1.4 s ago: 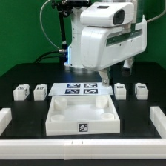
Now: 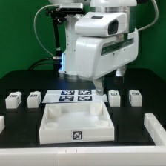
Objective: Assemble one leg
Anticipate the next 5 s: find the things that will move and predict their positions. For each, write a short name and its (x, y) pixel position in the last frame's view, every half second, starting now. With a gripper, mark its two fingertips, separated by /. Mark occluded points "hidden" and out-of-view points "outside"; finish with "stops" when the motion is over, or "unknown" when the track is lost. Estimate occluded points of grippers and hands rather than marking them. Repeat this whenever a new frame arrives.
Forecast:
white square tabletop: (77, 123) (76, 125) (75, 127) (75, 128) (75, 128) (101, 132) (117, 134) (119, 134) stops
robot gripper: (101, 96)/(119, 84) (93, 103)/(105, 93) (86, 109)/(92, 102) (79, 115)/(79, 110) (79, 115)/(79, 111) (102, 119)/(101, 114) (115, 121)/(113, 116) (116, 124)/(113, 114) (115, 126)/(112, 111) (115, 114)/(115, 100) (120, 102)/(130, 89)

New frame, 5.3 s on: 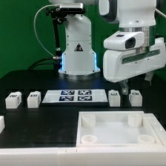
white table leg with tags: (136, 98) (136, 98) (136, 98) (136, 98) (136, 98) (136, 98) (135, 91) (134, 84) (133, 77) (140, 78) (143, 78)
robot gripper: (126, 97)/(147, 85) (125, 94)/(150, 88) (124, 92)/(153, 91) (125, 95)/(152, 94) (125, 97)/(150, 97) (126, 100)/(149, 99) (126, 93)/(146, 93) (126, 87)/(143, 86) (126, 80)/(141, 79) (133, 78)/(150, 76) (135, 75)/(153, 72)

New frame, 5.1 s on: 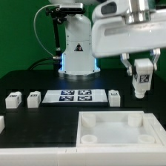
white table leg with tags: (143, 78) (145, 77) (143, 84) (141, 90) (151, 106) (151, 116) (149, 119) (148, 124) stops
robot gripper: (134, 75)/(153, 71) (134, 72)/(155, 67) (134, 78)/(155, 74) (131, 84)/(153, 80) (141, 102)/(162, 98) (141, 110)/(162, 106) (139, 114)/(160, 110) (138, 118)/(159, 115) (131, 121)/(165, 115) (129, 122)/(165, 115) (131, 119)/(165, 112)

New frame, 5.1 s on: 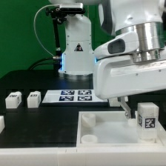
robot gripper: (132, 119)/(165, 112) (132, 120)/(165, 112) (141, 118)/(158, 114) (135, 115)/(154, 119) (135, 113)/(147, 122) (133, 112)/(155, 122) (128, 114)/(164, 120) (132, 118)/(165, 116) (138, 115)/(159, 119) (145, 115)/(156, 123) (142, 114)/(164, 126)

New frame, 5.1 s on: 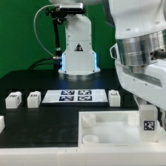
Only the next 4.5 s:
robot gripper: (141, 114)/(165, 127) (136, 117)/(165, 123) (136, 119)/(164, 120) (138, 118)/(158, 123) (138, 117)/(160, 124) (138, 117)/(162, 125) (135, 119)/(165, 126) (137, 120)/(164, 124) (141, 118)/(155, 126) (147, 118)/(150, 128)

